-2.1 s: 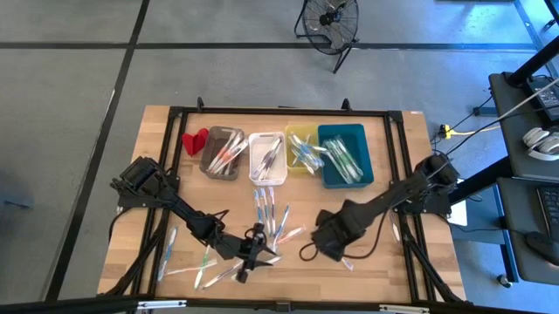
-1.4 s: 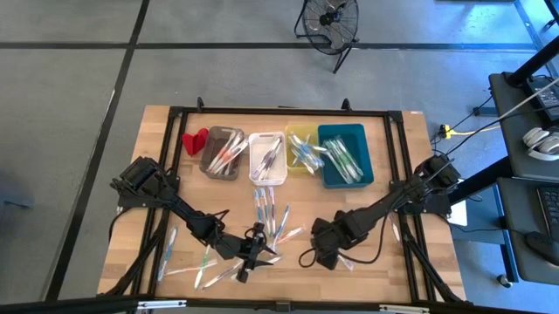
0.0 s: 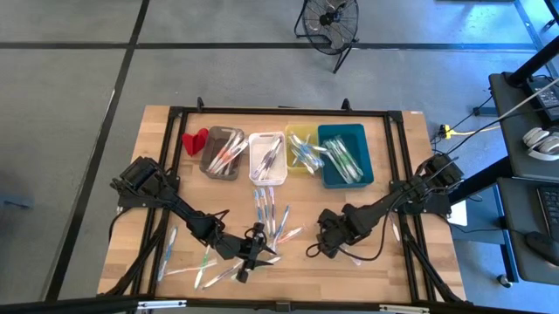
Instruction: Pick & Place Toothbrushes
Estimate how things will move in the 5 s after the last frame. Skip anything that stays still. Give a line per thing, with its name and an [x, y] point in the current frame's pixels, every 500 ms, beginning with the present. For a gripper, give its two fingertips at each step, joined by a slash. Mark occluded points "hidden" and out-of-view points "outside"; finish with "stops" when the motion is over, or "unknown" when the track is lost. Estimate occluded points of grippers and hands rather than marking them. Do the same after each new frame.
purple wrapped toothbrush: [341, 249] [315, 250] [289, 250] [271, 248] [265, 243] [264, 242] [267, 229] [271, 192] [270, 157] stops
robot's left gripper: [276, 255]/[274, 264] [277, 253]/[274, 262] [281, 249]/[280, 258] [283, 245]/[282, 255] [286, 240]/[284, 250] [285, 243]/[285, 245] [285, 241]/[285, 242] [280, 192]/[281, 193] [277, 160]/[278, 161] [274, 152]/[275, 153] [276, 155]/[277, 155]
robot's right gripper: [332, 236]/[335, 231] [330, 235]/[330, 234] [292, 245]/[292, 244] [273, 253]/[273, 252] [268, 242]/[268, 241] [268, 248]/[268, 242] [280, 261]/[279, 245] [301, 273]/[299, 258] [303, 274]/[301, 262] [301, 268]/[299, 258] [301, 267]/[299, 258]

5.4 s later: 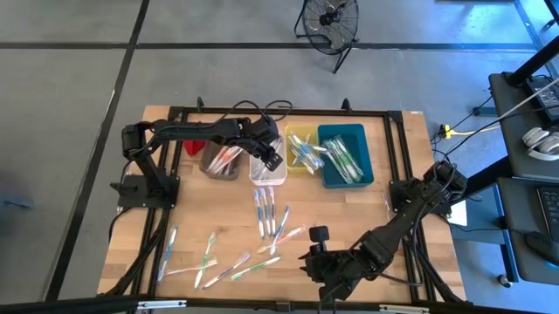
robot's left gripper: [274, 156]/[274, 156] [272, 154]/[274, 157] [271, 153]/[276, 157] [253, 171]/[256, 177] [222, 206]/[225, 212] [188, 226]/[192, 230] [178, 236]/[182, 239] [172, 240]/[176, 243] stops

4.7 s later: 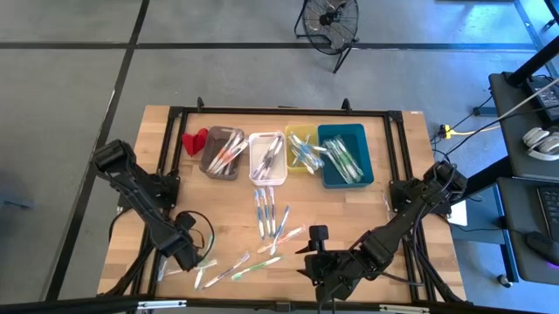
light blue wrapped toothbrush: [167, 254] [167, 254] [168, 255] [169, 256] [170, 256] [175, 249] [187, 241] [204, 237] [223, 234] [235, 240] [235, 253]
robot's left gripper: [167, 237]/[174, 243] [169, 239]/[176, 245] [170, 241]/[177, 247] [174, 241]/[179, 246] [178, 241]/[180, 242] [185, 235]/[186, 236] [198, 231]/[199, 231] [211, 220]/[211, 221] [250, 211]/[251, 212] [248, 233]/[249, 234] [251, 253]/[251, 255]
robot's right gripper: [298, 269]/[296, 253] [298, 270]/[296, 252] [298, 271]/[296, 251] [298, 272]/[296, 251] [298, 271]/[296, 251] [293, 274]/[292, 256] [293, 273]/[292, 256] [292, 272]/[291, 254] [284, 261]/[285, 244] [270, 267]/[269, 252] [265, 268]/[264, 259]

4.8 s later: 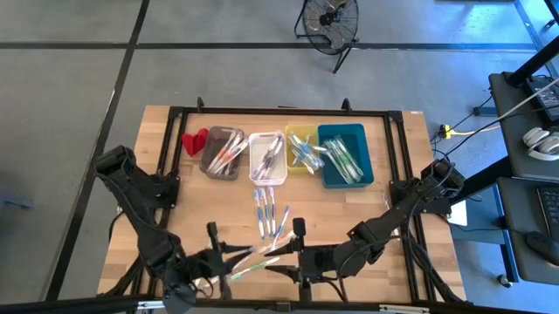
light blue wrapped toothbrush: [236, 251] [235, 255] [239, 254] [244, 252] [250, 250] [251, 250] [251, 250] [261, 251] [285, 214] [310, 176] [330, 156]
robot's left gripper: [252, 248]/[253, 249] [250, 254]/[251, 255] [254, 255]/[255, 256] [258, 252]/[258, 254] [266, 249]/[267, 250] [264, 250]/[265, 251] [265, 250]/[265, 252] [264, 245]/[265, 255] [264, 244]/[265, 255] stops
robot's right gripper: [265, 267]/[264, 256] [265, 270]/[264, 258] [265, 272]/[263, 253] [261, 272]/[257, 255] [259, 267]/[256, 254] [259, 264]/[257, 256] [259, 259]/[258, 257] [269, 253]/[269, 251] [300, 204]/[300, 203] [314, 166]/[315, 165] [342, 160]/[343, 158]

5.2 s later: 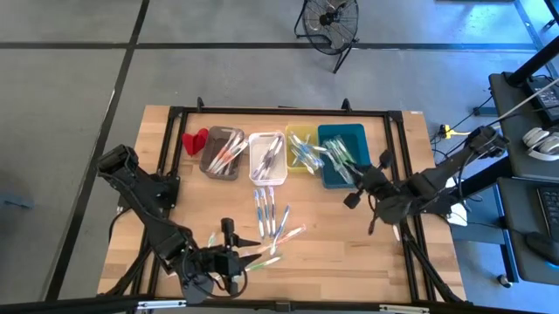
light blue wrapped toothbrush: [335, 158] [328, 174] [314, 155] [302, 150] [297, 150] [296, 153] [295, 158] stops
robot's right gripper: [344, 163]/[345, 162] [339, 173]/[339, 172] [323, 157]/[324, 156] [309, 149]/[309, 147] [298, 138]/[299, 137] [298, 134]/[299, 132] [295, 137]/[302, 130] [290, 149]/[300, 135] [302, 214]/[297, 197] [309, 235]/[304, 218] [302, 243]/[296, 227]

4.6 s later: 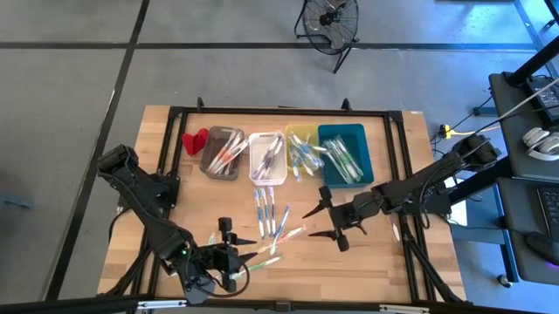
orange wrapped toothbrush: [282, 240] [282, 240] [282, 240] [282, 240] [282, 240] [286, 239] [293, 236] [300, 234] [298, 253] [287, 280] [270, 277]
blue wrapped toothbrush: [280, 229] [280, 229] [280, 229] [280, 229] [280, 229] [282, 227] [286, 222] [291, 217] [287, 215] [280, 215] [280, 215]
robot's left gripper: [257, 243]/[257, 252] [253, 242]/[254, 251] [252, 245]/[253, 254] [252, 244]/[253, 254] [252, 244]/[253, 254] [252, 244]/[253, 254] [252, 244]/[252, 254] [253, 243]/[254, 252] [254, 244]/[255, 253] [246, 248]/[247, 256] [258, 250]/[260, 260]
robot's right gripper: [309, 236]/[303, 219] [299, 244]/[294, 229] [301, 237]/[297, 222] [296, 242]/[292, 229] [296, 240]/[292, 228] [296, 237]/[295, 236] [307, 238]/[307, 237] [317, 238]/[316, 237] [312, 250]/[312, 249] [303, 274]/[303, 273] [285, 263]/[285, 261]

